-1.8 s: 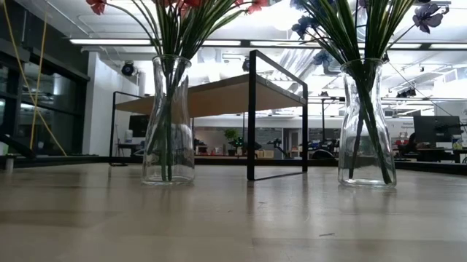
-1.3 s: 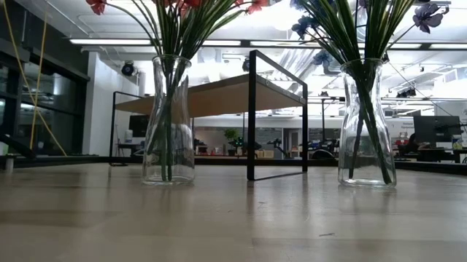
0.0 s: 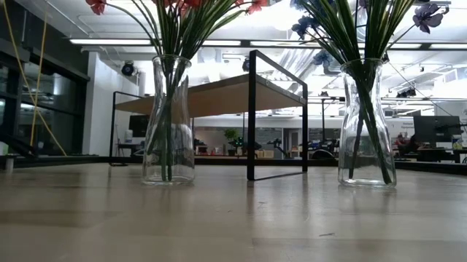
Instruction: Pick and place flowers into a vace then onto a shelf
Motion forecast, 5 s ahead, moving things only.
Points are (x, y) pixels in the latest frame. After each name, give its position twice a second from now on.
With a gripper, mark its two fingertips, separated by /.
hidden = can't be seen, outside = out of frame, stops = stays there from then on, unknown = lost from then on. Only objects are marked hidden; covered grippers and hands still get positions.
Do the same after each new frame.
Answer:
robot's left gripper: outside outside (98, 64)/(131, 30) (125, 65)/(159, 39) (129, 62)/(163, 32) (113, 77)/(167, 34) (138, 81)/(185, 53) (158, 91)/(204, 77) (161, 84)/(206, 68) (150, 81)/(194, 67) (154, 82)/(197, 69)

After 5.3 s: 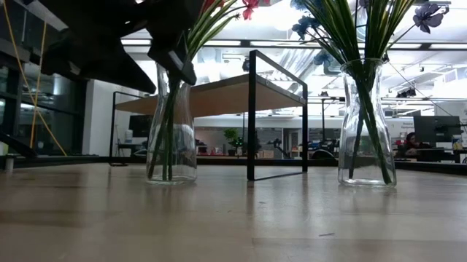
glass vase with red flowers: (174, 94) (174, 94) (174, 94) (174, 94) (174, 94) (173, 94) (170, 88) (172, 56) (178, 15) (181, 3) (169, 0)
robot's left gripper: (157, 81)/(200, 69) (164, 93)/(207, 85) (160, 99)/(203, 91) (160, 98)/(204, 90) (165, 95)/(208, 88) (167, 98)/(199, 93) (169, 98)/(197, 93) (166, 58)/(195, 53) (173, 8)/outside outside outside

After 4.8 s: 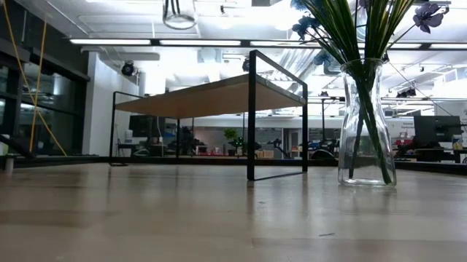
glass vase with red flowers: (179, 0) (155, 0) (151, 0) (167, 22) (176, 41) (167, 40) (162, 40) (164, 45) (166, 50) stops
robot's left gripper: outside outside outside (176, 27)/(190, 26) (175, 53)/(189, 51) (162, 50)/(177, 47) (160, 54)/(175, 52) (162, 59)/(177, 57) (161, 69)/(177, 67) (158, 73)/(179, 71) (158, 72)/(179, 70)

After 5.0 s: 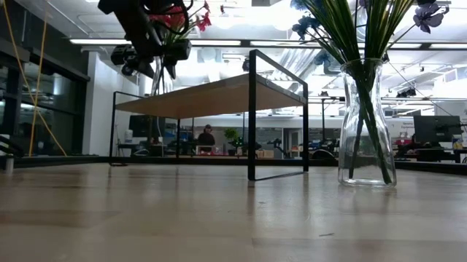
robot's left gripper: (158, 72)/(179, 70) (158, 70)/(184, 67) (159, 72)/(186, 69) (158, 55)/(185, 50) (158, 30)/(181, 14) outside outside outside outside stops
robot's right gripper: outside outside outside outside outside outside outside outside outside outside/(437, 0) (445, 67)/(436, 76)

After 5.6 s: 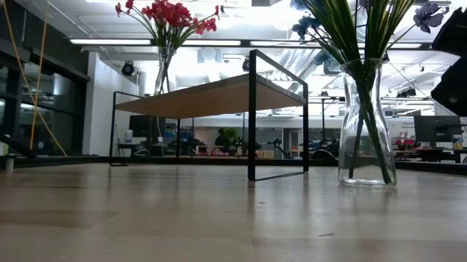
robot's right gripper: (446, 79)/(435, 93) (421, 70)/(411, 83) (402, 70)/(393, 81) (393, 94)/(385, 104) (384, 104)/(377, 113) (390, 109)/(381, 120) (379, 100)/(372, 112) (379, 107)/(373, 119) (380, 103)/(369, 116) (387, 105)/(367, 120) (383, 107)/(359, 121)

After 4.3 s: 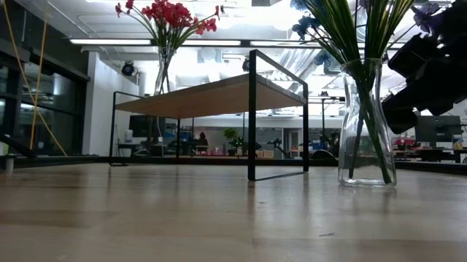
glass vase with blue flowers: (364, 91) (358, 91) (352, 90) (348, 90) (347, 90) (347, 90) (346, 90) (345, 90) (343, 90) (341, 91) (339, 91)
robot's right gripper: (384, 104)/(367, 119) (388, 99)/(364, 115) (371, 118)/(349, 128) (360, 123)/(341, 135) (359, 120)/(342, 135) (367, 118)/(345, 136) (370, 110)/(340, 135) (358, 97)/(327, 120) (355, 92)/(328, 121) (352, 97)/(327, 122) (362, 95)/(331, 121)

